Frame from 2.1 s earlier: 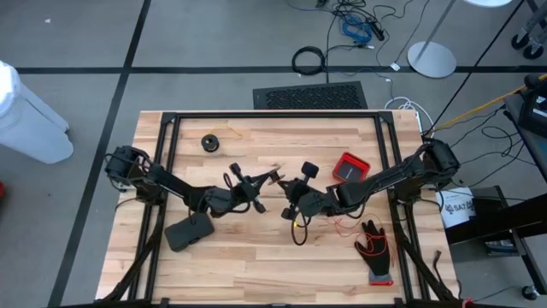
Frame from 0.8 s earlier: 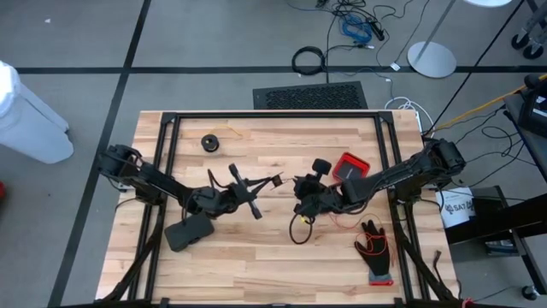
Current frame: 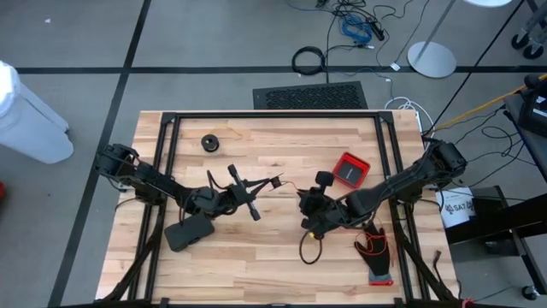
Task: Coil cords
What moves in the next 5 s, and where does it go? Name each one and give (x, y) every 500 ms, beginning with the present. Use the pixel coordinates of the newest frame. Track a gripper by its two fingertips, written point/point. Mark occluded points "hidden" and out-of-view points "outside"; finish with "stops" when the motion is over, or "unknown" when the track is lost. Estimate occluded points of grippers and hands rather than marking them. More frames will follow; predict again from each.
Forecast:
robot's right gripper: (299, 191)/(299, 190) (303, 192)/(303, 191) (289, 186)/(289, 186) (275, 183)/(275, 183) (270, 181)/(270, 181) (287, 176)/(287, 176) (299, 170)/(299, 170) (300, 201)/(302, 195) (297, 202)/(300, 194) (296, 197)/(297, 193) (297, 192)/(297, 191)

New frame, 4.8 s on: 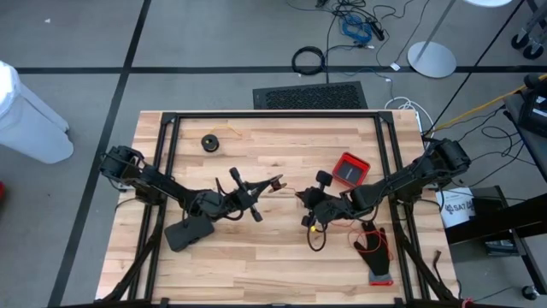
spool for red wire: (276, 184) (278, 188) (279, 185) (279, 172) (277, 168) (273, 168) (273, 175) (272, 177) (267, 174) (263, 170) (261, 168)
thin red wire: (350, 225) (348, 225) (346, 224) (335, 221) (331, 219) (329, 218) (328, 217) (326, 215) (326, 213) (324, 213) (324, 219)
robot's left gripper: (270, 181)/(270, 181) (272, 186)/(272, 186) (272, 186)/(272, 186) (273, 167)/(273, 167) (272, 162)/(272, 162) (268, 167)/(268, 167) (268, 177)/(268, 177) (266, 176)/(266, 176) (261, 174)/(261, 174) (253, 166)/(253, 166) (253, 165)/(253, 165)
robot's right gripper: (296, 194)/(296, 194) (295, 182)/(295, 182) (292, 177)/(292, 177) (274, 176)/(274, 176) (268, 173)/(268, 173) (272, 174)/(272, 174) (289, 169)/(289, 169) (293, 169)/(294, 166) (292, 174)/(293, 170) (303, 189)/(304, 186) (322, 212)/(322, 212)

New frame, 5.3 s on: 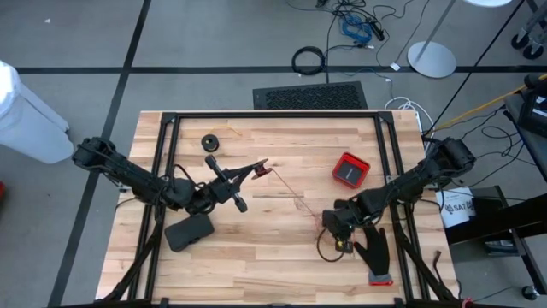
thin red wire: (327, 228) (333, 246) (325, 246) stops
robot's right gripper: (334, 237)/(334, 236) (350, 265)/(350, 263) (328, 235)/(327, 230) (294, 209)/(295, 204) (284, 193)/(286, 188) (282, 186)/(284, 181) (279, 186)/(281, 182) (279, 184)/(281, 180) (278, 190)/(279, 185) (277, 184)/(278, 182) (278, 182)/(278, 182)

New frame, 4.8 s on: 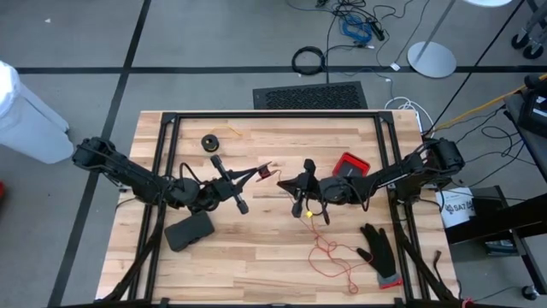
thin red wire: (324, 246) (323, 245) (321, 242) (321, 242) (322, 241) (322, 237) stops
robot's right gripper: (278, 183)/(278, 183) (266, 180)/(266, 180) (260, 180)/(260, 180) (271, 182)/(271, 182) (281, 171)/(281, 171) (280, 170)/(280, 169) (282, 183)/(283, 180) (288, 186)/(289, 183) (286, 186)/(287, 183) (288, 189)/(289, 186) (289, 189)/(290, 186)

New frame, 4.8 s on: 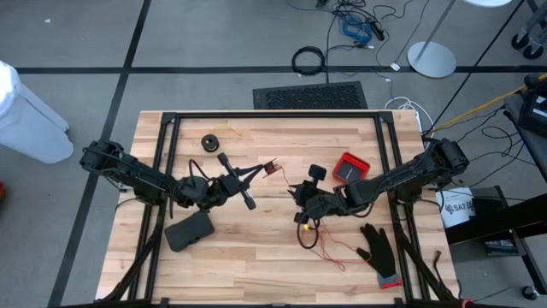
robot's right gripper: (289, 190)/(290, 187) (289, 181)/(289, 181) (269, 180)/(269, 180) (265, 178)/(265, 178) (263, 178)/(263, 178) (277, 176)/(277, 176) (288, 170)/(288, 170) (289, 175)/(289, 175) (304, 184)/(306, 179) (298, 192)/(300, 187) (297, 186)/(299, 182)

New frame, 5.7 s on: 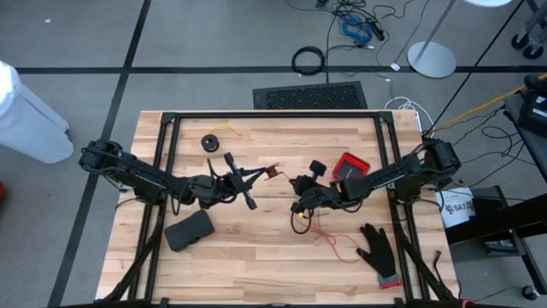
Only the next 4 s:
thin red wire: (322, 228) (318, 224) (314, 223) stops
robot's right gripper: (291, 180)/(291, 180) (270, 183)/(270, 183) (263, 184)/(263, 184) (282, 179)/(282, 179) (293, 174)/(293, 174) (291, 189)/(291, 189) (284, 203)/(286, 196) (282, 199)/(284, 194) (285, 198)/(286, 194)

